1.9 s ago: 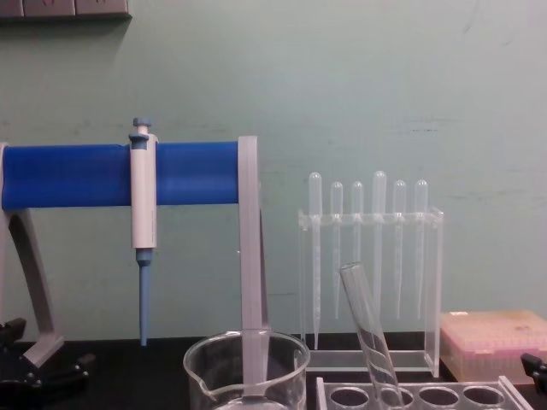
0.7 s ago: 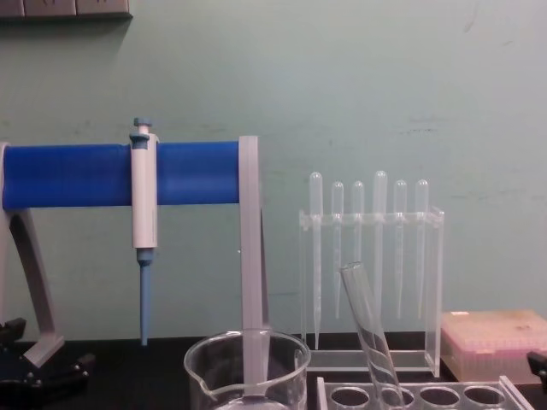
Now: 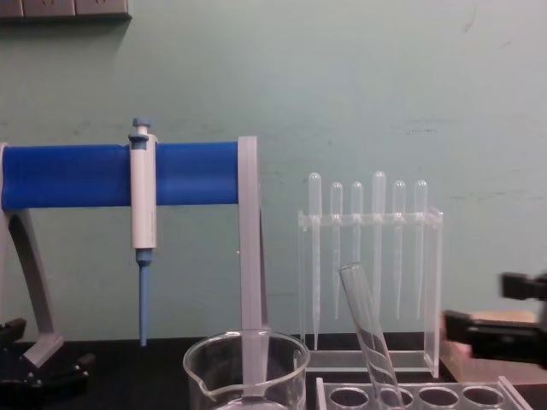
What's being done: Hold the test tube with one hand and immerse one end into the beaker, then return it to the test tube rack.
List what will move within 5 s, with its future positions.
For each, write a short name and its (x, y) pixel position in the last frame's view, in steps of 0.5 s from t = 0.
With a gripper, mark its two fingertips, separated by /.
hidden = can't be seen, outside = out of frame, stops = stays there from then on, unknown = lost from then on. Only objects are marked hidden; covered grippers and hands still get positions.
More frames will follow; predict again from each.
glass test tube: (383, 374) (383, 374) (383, 374) (383, 367) (385, 310) (386, 254) stops
robot's right gripper: (449, 328)/(503, 286) (342, 341)/(389, 294) (327, 349)/(368, 307) (338, 334)/(359, 314) (357, 252)/(369, 245) (359, 194)/(373, 189) stops

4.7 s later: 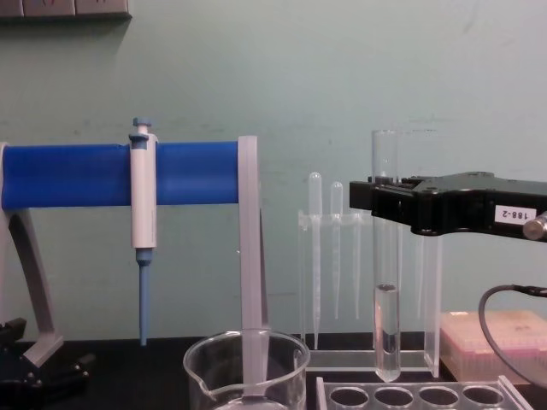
glass test tube: (386, 255) (386, 255) (386, 255) (386, 255) (386, 255) (354, 241) (313, 224) (272, 206) (245, 302) (251, 357) (250, 361)
robot's right gripper: (359, 196)/(373, 192) (359, 196)/(373, 192) (359, 196)/(373, 192) (359, 196)/(373, 192) (359, 196)/(373, 191) (359, 196)/(373, 191) (344, 177)/(358, 172) (249, 146)/(264, 143) (217, 242)/(233, 235) (225, 300)/(241, 292) (224, 305)/(240, 297)

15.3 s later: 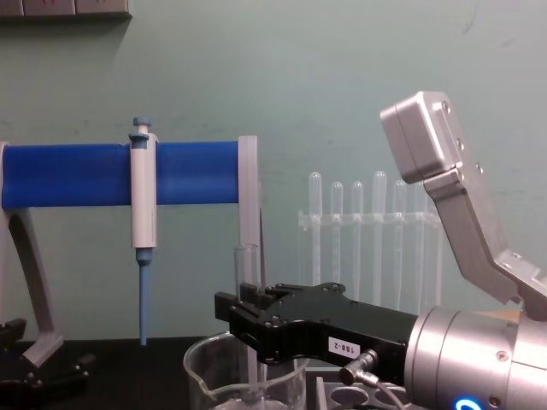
glass test tube: (250, 361) (249, 353) (244, 222) (361, 199) (403, 271) (399, 315) (395, 338) (391, 360) (383, 374) stops
robot's right gripper: (224, 305)/(240, 297) (223, 300)/(238, 291) (214, 162)/(231, 156) (328, 111)/(344, 105) (378, 223)/(393, 216) (367, 256)/(382, 248) (363, 288)/(378, 278) (358, 308)/(372, 298) (350, 324)/(369, 309) (379, 359)/(428, 319) (534, 345)/outside

